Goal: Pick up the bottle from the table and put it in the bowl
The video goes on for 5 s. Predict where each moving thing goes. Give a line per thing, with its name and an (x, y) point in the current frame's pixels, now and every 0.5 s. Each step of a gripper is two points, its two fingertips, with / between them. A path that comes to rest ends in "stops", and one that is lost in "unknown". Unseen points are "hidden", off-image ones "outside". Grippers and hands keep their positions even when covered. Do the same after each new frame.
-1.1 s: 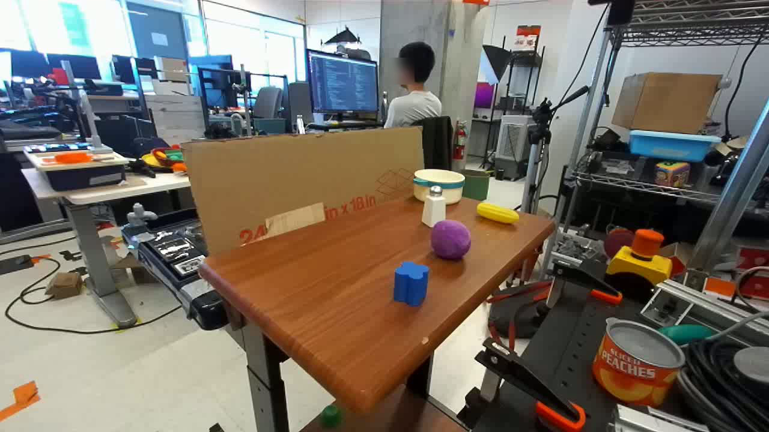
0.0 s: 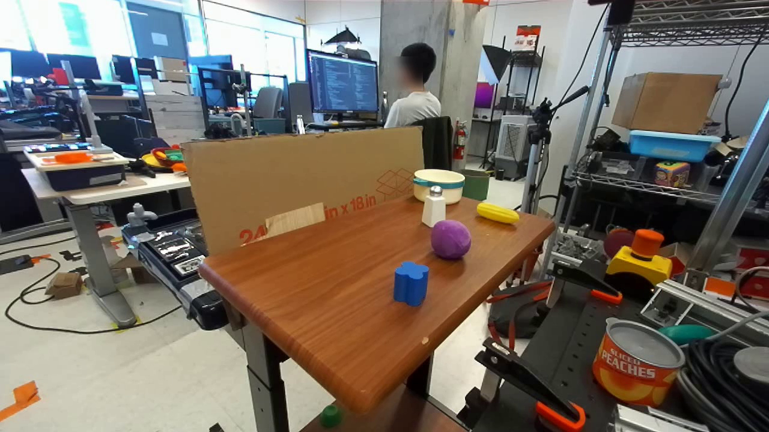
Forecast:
white salt shaker bottle: (434, 208) (434, 208) (434, 208) (434, 208) (434, 208) (435, 207) (440, 204) (442, 143) (447, 135) (453, 141) (448, 165)
gripper: (619, 23)/(604, 5) (594, 44)/(570, 32) (520, 102)/(485, 101) (482, 141)/(445, 145) (464, 172)/(428, 179) (455, 195)/(426, 203) (448, 203)/(435, 208) (448, 145)/(435, 148) (466, 120)/(452, 122) (461, 143)/(448, 144) (455, 164)/(442, 166)

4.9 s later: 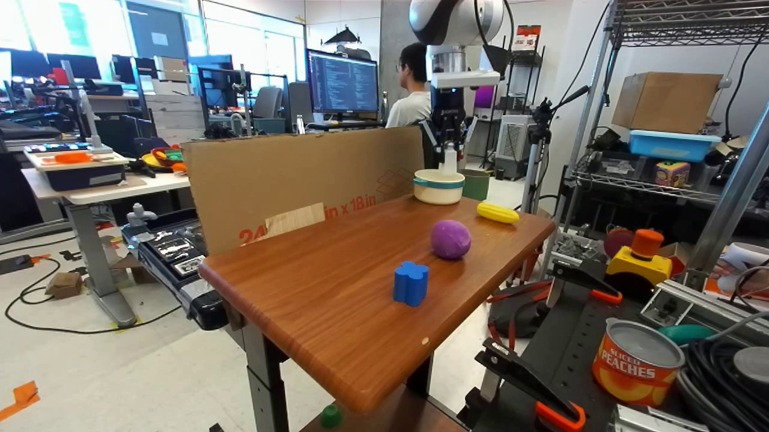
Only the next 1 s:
white salt shaker bottle: (448, 163) (444, 179) (442, 183)
gripper: (456, 161)/(443, 163) (450, 178)/(438, 180) (453, 185)/(438, 188)

